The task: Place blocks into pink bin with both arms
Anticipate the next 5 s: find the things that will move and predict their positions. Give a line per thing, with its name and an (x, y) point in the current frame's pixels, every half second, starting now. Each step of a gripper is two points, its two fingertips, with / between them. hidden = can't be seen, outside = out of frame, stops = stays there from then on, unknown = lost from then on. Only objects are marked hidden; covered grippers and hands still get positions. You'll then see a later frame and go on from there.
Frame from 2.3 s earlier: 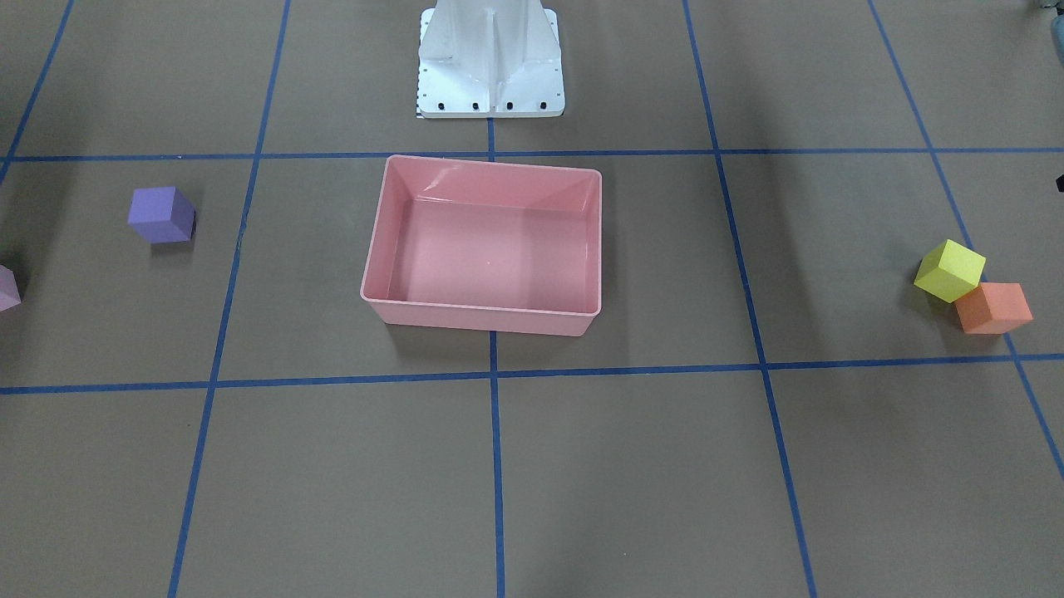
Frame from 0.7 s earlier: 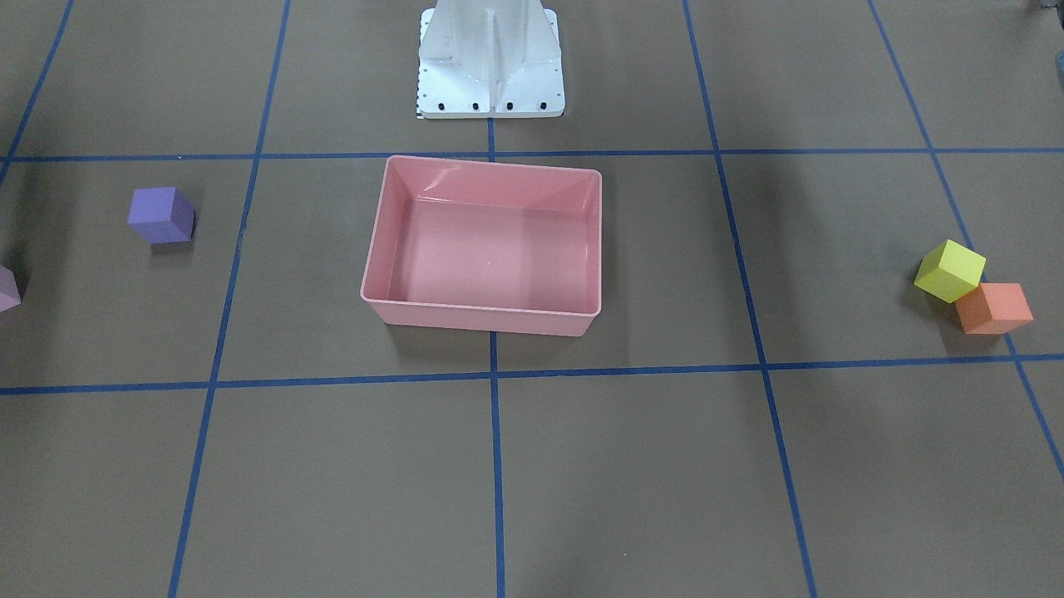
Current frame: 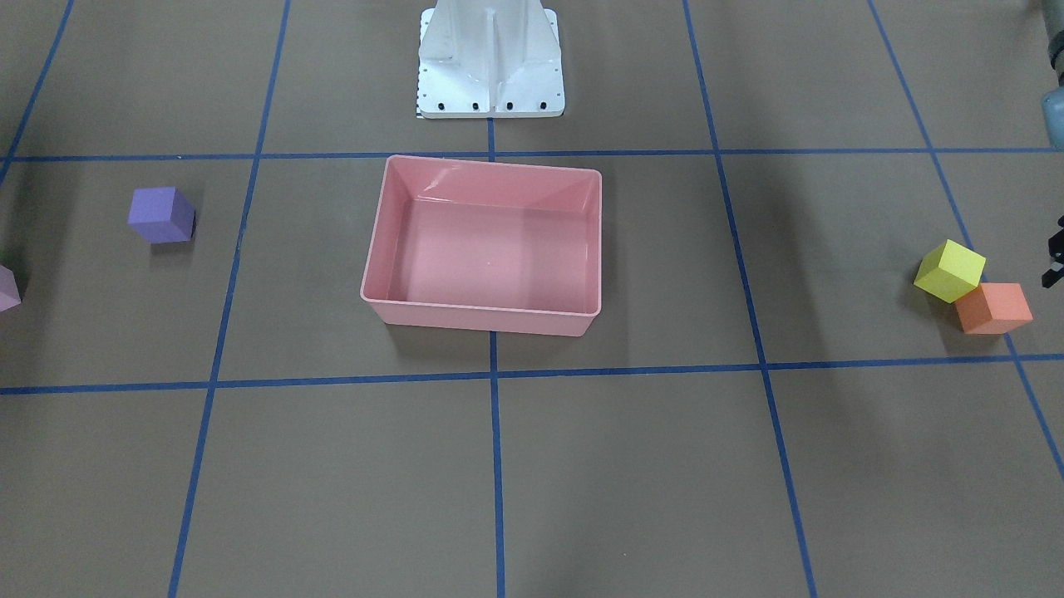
orange block: (992, 307) (992, 307) (992, 307) (990, 317) (985, 334) (980, 352) (838, 322) (663, 280) (540, 258) (520, 272) (524, 277)
robot's left gripper: outside/(1035, 292) outside/(1007, 312) (1041, 324)/(981, 319) (1029, 312)/(973, 306) (1013, 313)/(974, 308) (999, 347)/(959, 340) (891, 352)/(854, 343) (675, 287)/(641, 269) (548, 246)/(515, 226) (569, 248)/(520, 219) (723, 279)/(672, 247)

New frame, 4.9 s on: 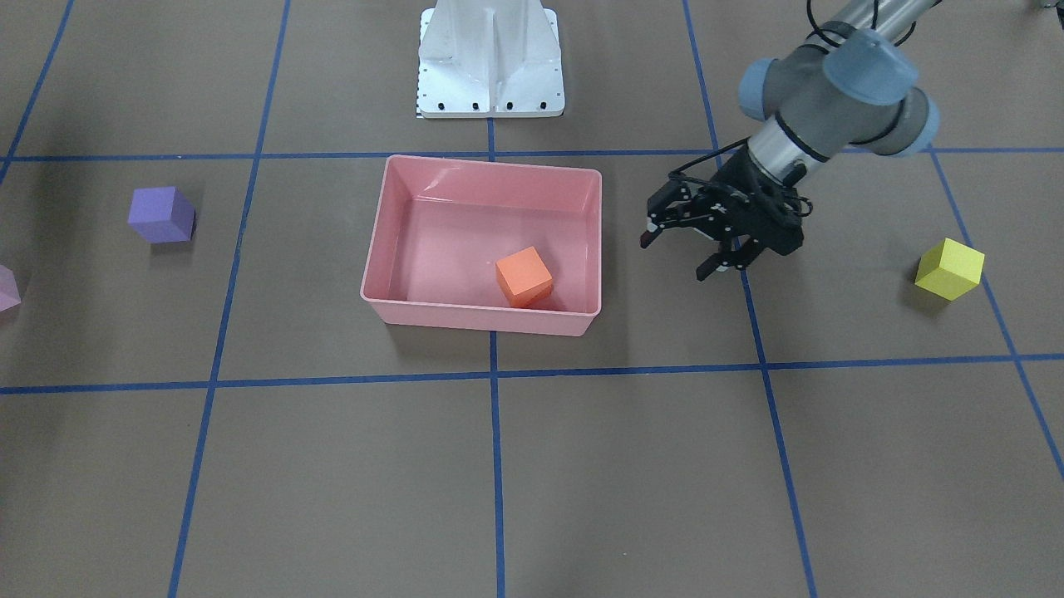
purple block: (161, 214) (161, 214) (161, 214) (163, 214) (165, 214) (181, 216) (281, 219) (369, 224) (400, 245) (431, 266) (449, 277)
robot's left gripper: (691, 275)/(640, 244) (890, 301)/(835, 264) (951, 309)/(895, 270) (954, 308)/(898, 269) (954, 306)/(898, 267) (954, 306)/(898, 267) (954, 307)/(899, 268) (953, 307)/(898, 269) (954, 309)/(898, 272) (974, 300)/(918, 268) (1023, 278)/(961, 255)
robot's right gripper: outside (49, 245)/outside (141, 224)/(81, 230) (186, 212)/(128, 217) (202, 209)/(144, 214) (202, 215)/(162, 218) (277, 226)/(241, 234) (405, 211)/(371, 226) (459, 205)/(399, 215) (395, 217)/(328, 217) (277, 244)/(201, 245)

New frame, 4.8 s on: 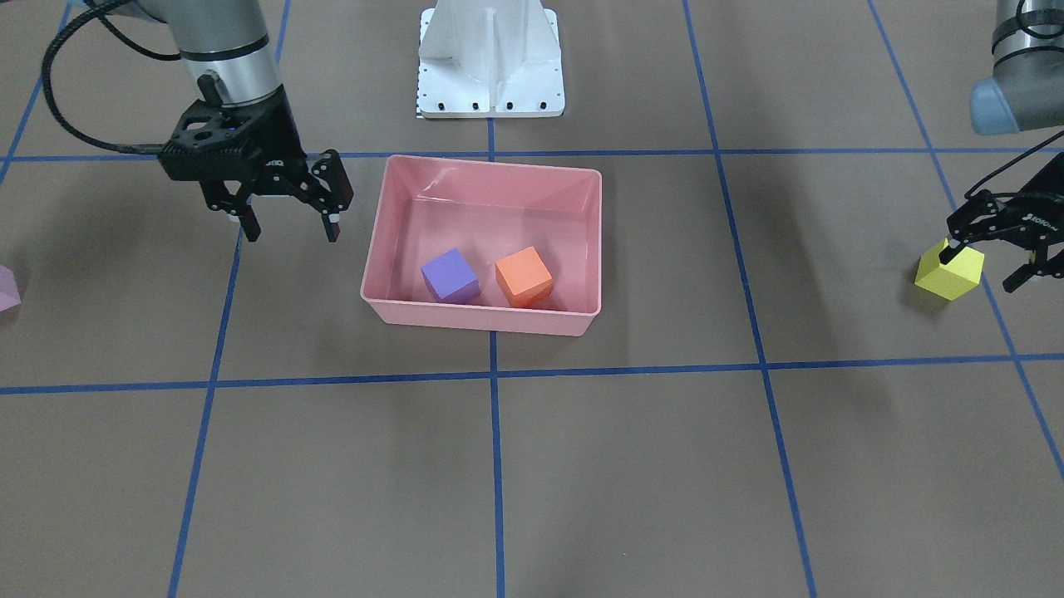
yellow block: (949, 271) (949, 271) (949, 271) (948, 271) (947, 271) (945, 271) (879, 265) (758, 253) (637, 241) (547, 229) (501, 223)
robot's left gripper: (1004, 289)/(944, 263) (1030, 266)/(967, 245) (1007, 264)/(948, 242) (993, 272)/(937, 250) (977, 281)/(923, 260) (963, 287)/(919, 269) (936, 305)/(899, 287) (837, 321)/(802, 301) (657, 280)/(625, 256) (563, 232)/(530, 206) (601, 211)/(559, 176)
robot's right gripper: (335, 235)/(263, 234) (206, 245)/(127, 251) (143, 239)/(64, 249) (137, 242)/(57, 251) (136, 243)/(56, 252) (123, 246)/(42, 256) (40, 255)/outside outside outside outside outside

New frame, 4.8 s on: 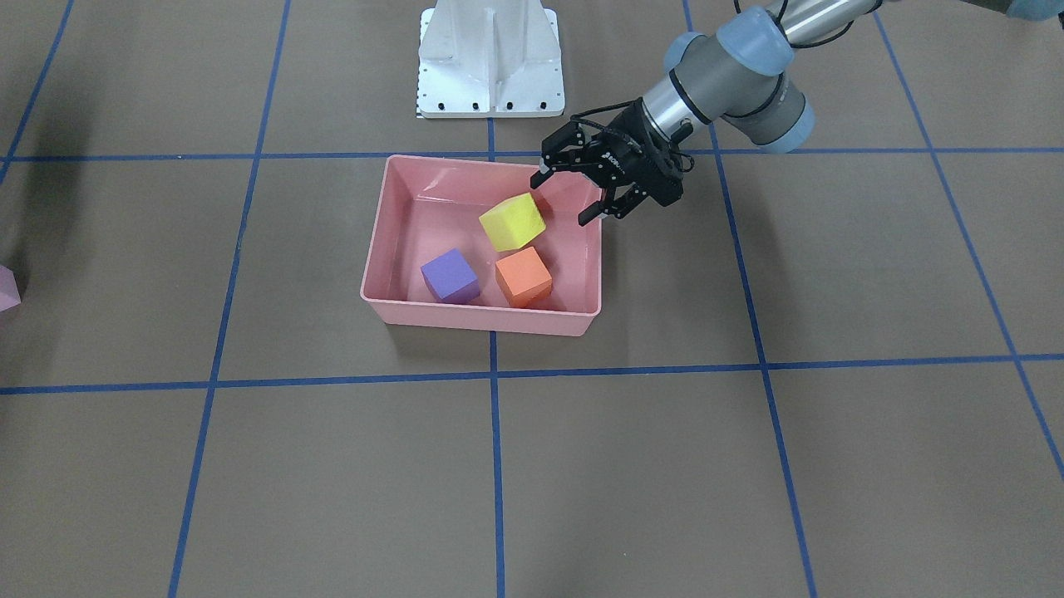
yellow block: (512, 223) (487, 223) (464, 224) stops
light pink block: (2, 289) (2, 289) (2, 289) (2, 289) (2, 289) (4, 292) (10, 300) (79, 284) (174, 260) (268, 235) (362, 226)
robot's left gripper: (578, 221)/(534, 186) (632, 205)/(590, 169) (640, 202)/(598, 166) (640, 202)/(598, 166) (640, 203)/(599, 167) (641, 204)/(600, 168) (644, 206)/(602, 170) (728, 238)/(681, 202) (850, 275)/(798, 236) (991, 299)/(928, 261) (1031, 296)/(966, 261)
robot's right gripper: outside outside outside outside outside (11, 267)/outside (24, 284)/outside (71, 283)/(32, 294) (172, 244)/(140, 257) (298, 217)/(265, 230) (467, 185)/(429, 191)

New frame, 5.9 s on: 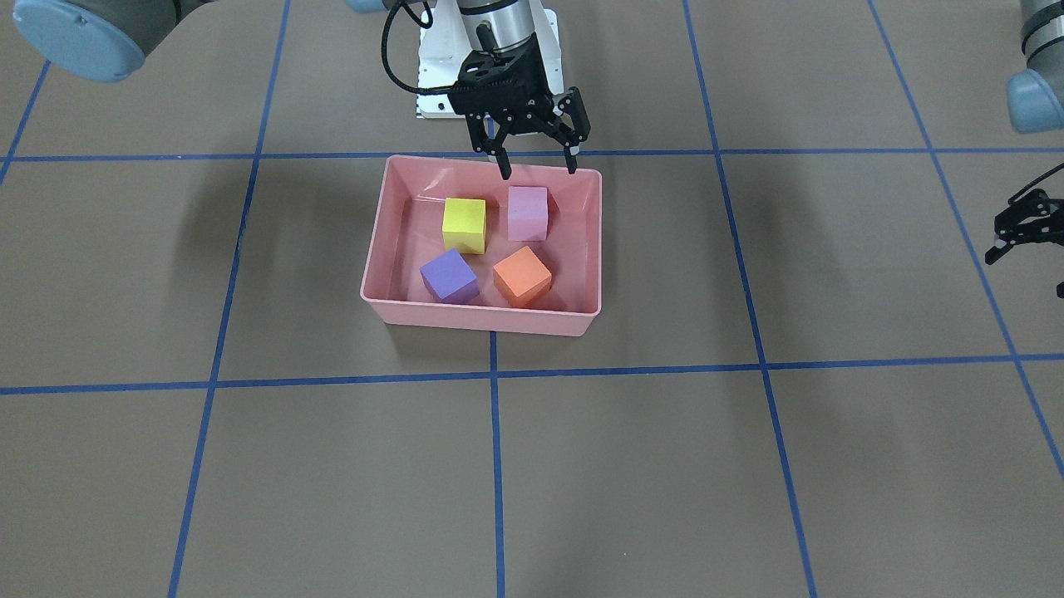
robot's left gripper: (1056, 293)/(990, 262) (1062, 281)/(998, 255) outside/(1040, 235) outside outside outside outside outside stops
robot's right gripper: (572, 171)/(512, 177) (519, 210)/(455, 209) (343, 287)/(268, 286) (154, 316)/(66, 324) (9, 313)/outside outside outside outside outside outside outside

